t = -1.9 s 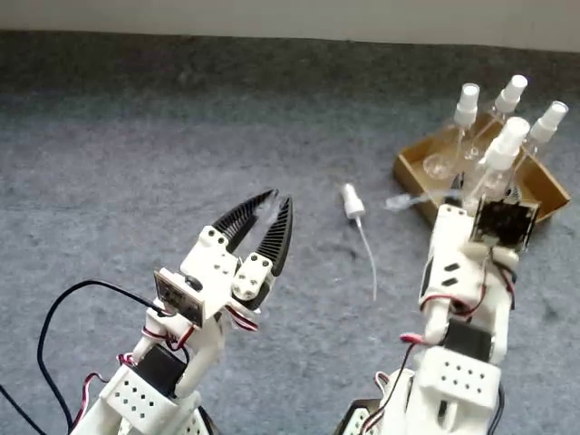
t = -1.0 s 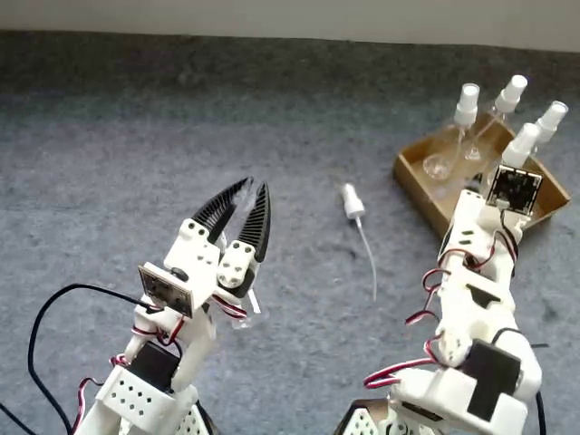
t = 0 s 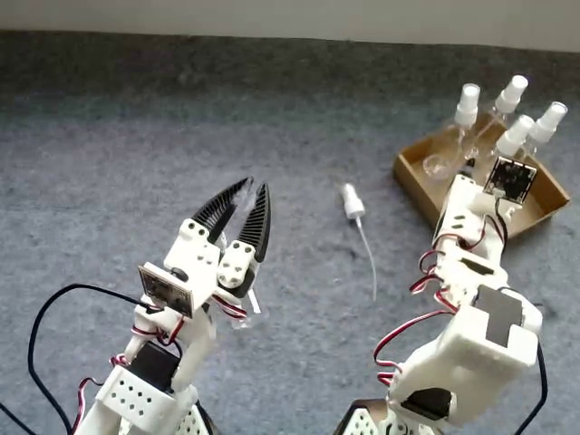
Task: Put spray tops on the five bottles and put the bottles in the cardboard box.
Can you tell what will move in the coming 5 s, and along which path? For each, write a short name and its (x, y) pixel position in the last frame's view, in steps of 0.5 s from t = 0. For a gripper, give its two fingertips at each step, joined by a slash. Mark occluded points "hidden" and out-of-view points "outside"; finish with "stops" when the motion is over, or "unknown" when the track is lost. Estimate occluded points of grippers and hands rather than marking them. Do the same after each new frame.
left gripper: (250, 178)/(265, 183) (250, 178)/(265, 183) (250, 178)/(266, 183) (250, 178)/(266, 183) (225, 176)/(242, 183) (183, 211)/(201, 215) (138, 255)/(156, 255) (112, 266)/(130, 264) (107, 264)/(125, 260) stops
right gripper: (472, 159)/(513, 172) (471, 164)/(517, 179) (469, 170)/(521, 186) (463, 188)/(518, 201) (438, 202)/(499, 213) (383, 220)/(446, 220) (324, 239)/(385, 225) (261, 233)/(313, 210) (229, 244)/(276, 218) (223, 259)/(266, 237) (210, 276)/(252, 252)

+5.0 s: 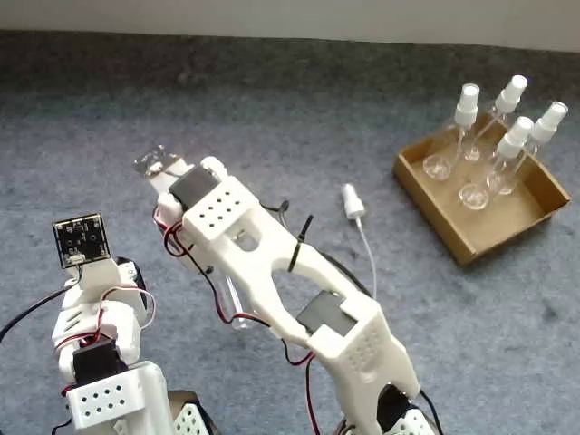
clear plastic bottle: (238, 285) (236, 286) (245, 265) (273, 228) (345, 197) (406, 208) hidden hidden hidden (390, 292) (387, 295)
white spray top with tube: (360, 227) (360, 227) (360, 227) (360, 227) hidden (360, 227) (360, 227) (360, 227) (360, 226) (351, 227) (343, 227)
right gripper: (210, 276)/(252, 252) (214, 286)/(250, 267) (224, 264)/(259, 249) (249, 217)/(287, 205) (316, 171)/(360, 162) (375, 184)/(422, 175) (384, 223)/(427, 214) (393, 261)/(433, 252) (386, 284)/(424, 275) (374, 290)/(411, 280) (366, 306)/(403, 294)

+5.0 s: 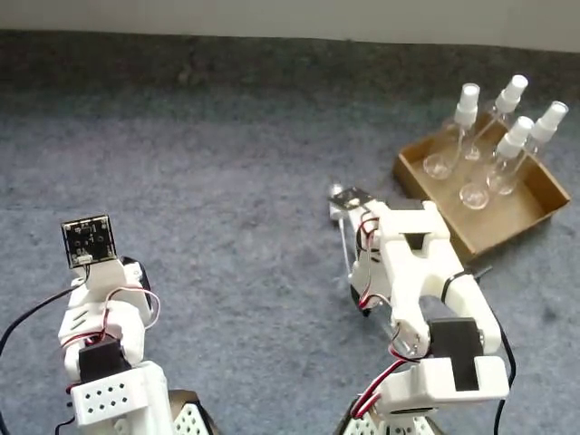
clear plastic bottle: (387, 295) (392, 284) (391, 285) (397, 286) (402, 286) (405, 286) (405, 286) (405, 286) (405, 286) (405, 286) (405, 279)
right gripper: (366, 306)/(403, 294) (369, 272)/(411, 260) (367, 274)/(409, 262) (373, 279)/(414, 266) (380, 283)/(419, 271) (383, 285)/(422, 272) (383, 283)/(422, 270) (383, 283)/(422, 271) (383, 286)/(422, 274) (382, 289)/(421, 276) (381, 270)/(420, 258)

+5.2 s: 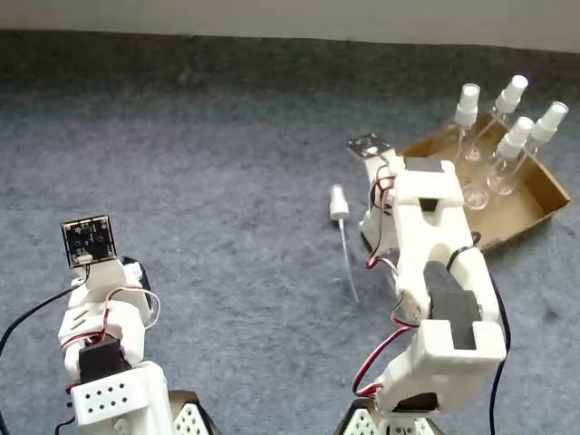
clear plastic bottle: (404, 276) (403, 281) (403, 281) (405, 273) (408, 265) (410, 256) (411, 262) stops
left gripper: (110, 262)/(128, 258) (110, 262)/(128, 258) (110, 262)/(128, 258) (125, 257)/(143, 256) (140, 253)/(158, 254) (155, 248)/(173, 252) (198, 238)/(215, 244) (240, 227)/(256, 236) (292, 204)/(308, 210) (310, 199)/(342, 204) (320, 205)/(347, 208)
right gripper: (379, 265)/(419, 254) (376, 269)/(419, 261) (376, 268)/(420, 261) (379, 262)/(424, 256) (383, 256)/(428, 251) (386, 250)/(432, 247) (387, 253)/(435, 251) (389, 256)/(437, 256) (391, 241)/(439, 241) stops

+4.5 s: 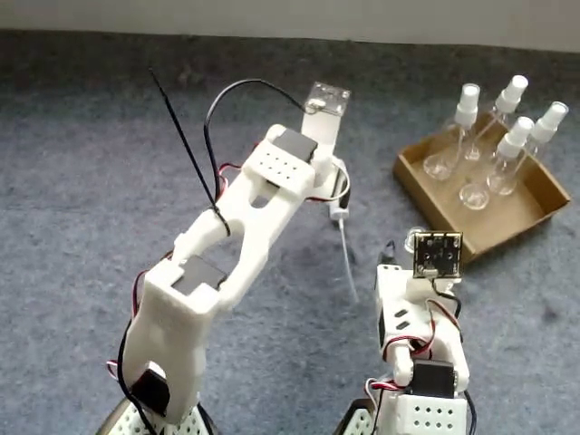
clear plastic bottle: (412, 266) (413, 264) (414, 261) (411, 258) (408, 255) (361, 244) (326, 247) (326, 248) (326, 249) stops
white spray top with tube: (343, 227) (343, 227) (338, 222) (317, 195) (295, 169) (275, 127) (236, 150) (246, 142) (263, 136) (302, 132) (320, 142)
left gripper: (310, 199)/(342, 204) (320, 205)/(347, 208) (323, 204)/(347, 206) (305, 174)/(328, 175) (286, 143)/(309, 145) (271, 92)/(301, 93) (224, 99)/(266, 104) (232, 98)/(272, 104) (248, 97)/(287, 103) (288, 93)/(327, 103) (309, 104)/(346, 115)
right gripper: (391, 241)/(439, 241) (392, 238)/(439, 239) (392, 235)/(439, 235) (387, 231)/(435, 230) (383, 227)/(430, 225) (331, 214)/(374, 201) (295, 218)/(338, 197) (296, 220)/(338, 199) (296, 223)/(338, 202) (296, 228)/(337, 207) (298, 230)/(339, 209)

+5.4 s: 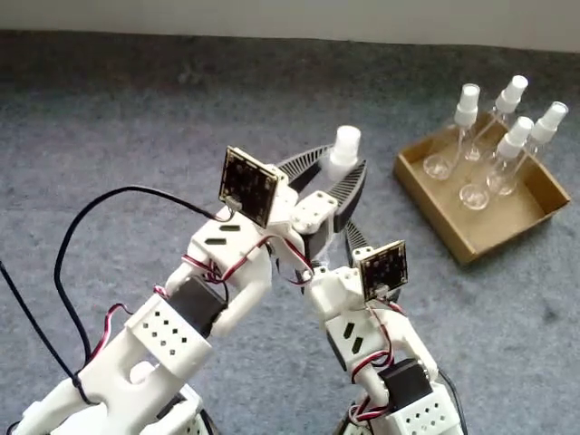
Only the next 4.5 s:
white spray top with tube: (337, 180) (338, 193) (339, 204) (340, 222) (341, 235) (339, 240) (336, 242) (335, 243) (335, 234) (336, 235)
left gripper: (332, 145)/(364, 161) (334, 159)/(365, 175) (332, 172)/(363, 188) (335, 189)/(363, 206) (337, 203)/(363, 220) (334, 208)/(361, 225) (330, 211)/(358, 227) (325, 213)/(354, 229) (319, 215)/(350, 234) (318, 221)/(350, 242)

